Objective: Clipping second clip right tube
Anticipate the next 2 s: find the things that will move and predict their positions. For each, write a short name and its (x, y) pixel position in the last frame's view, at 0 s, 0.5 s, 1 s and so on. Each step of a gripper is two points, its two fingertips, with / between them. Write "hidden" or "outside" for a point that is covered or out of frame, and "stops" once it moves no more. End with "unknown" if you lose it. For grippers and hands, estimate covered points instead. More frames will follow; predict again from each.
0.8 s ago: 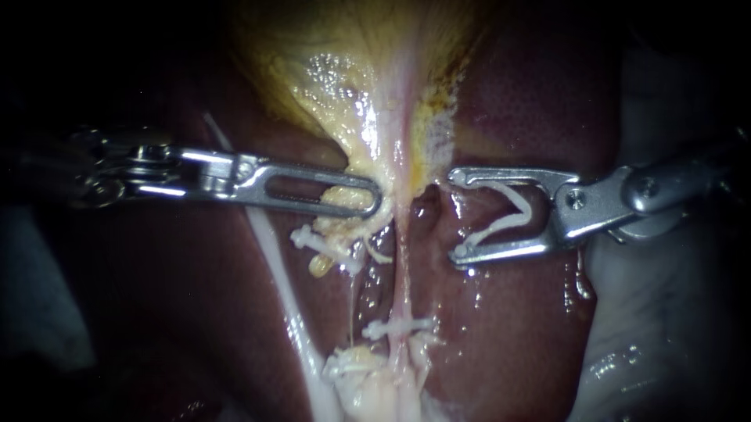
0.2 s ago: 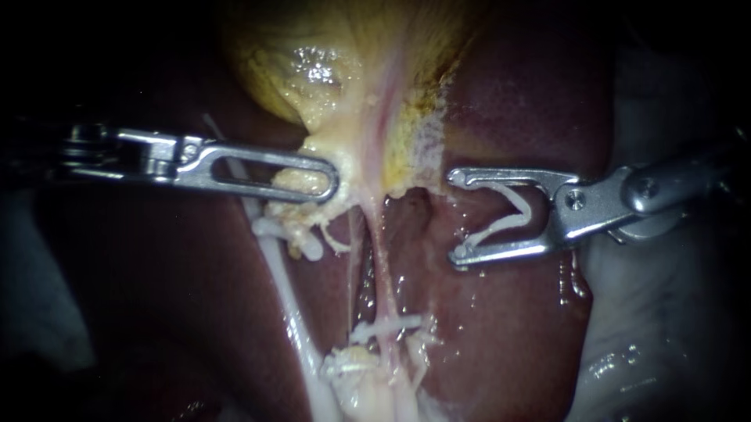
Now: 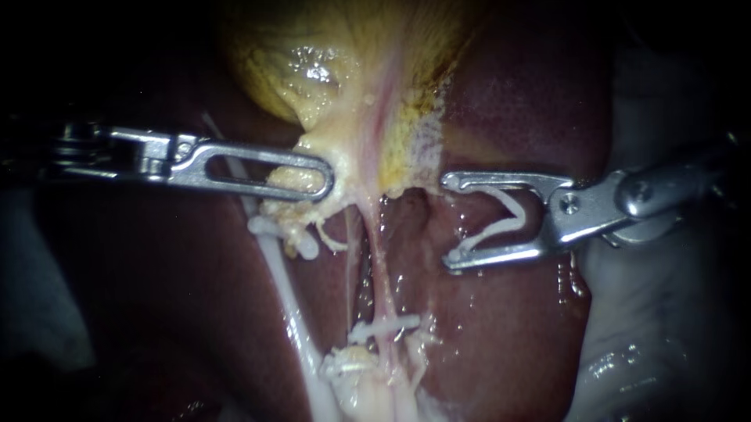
white surgical clip: (490, 222) (442, 270) (399, 307) (387, 313) (375, 319)
right gripper: (442, 181)/(446, 264) (402, 240)/(400, 307) (365, 278)/(357, 342) (350, 294)/(344, 336) (336, 311)/(330, 331)

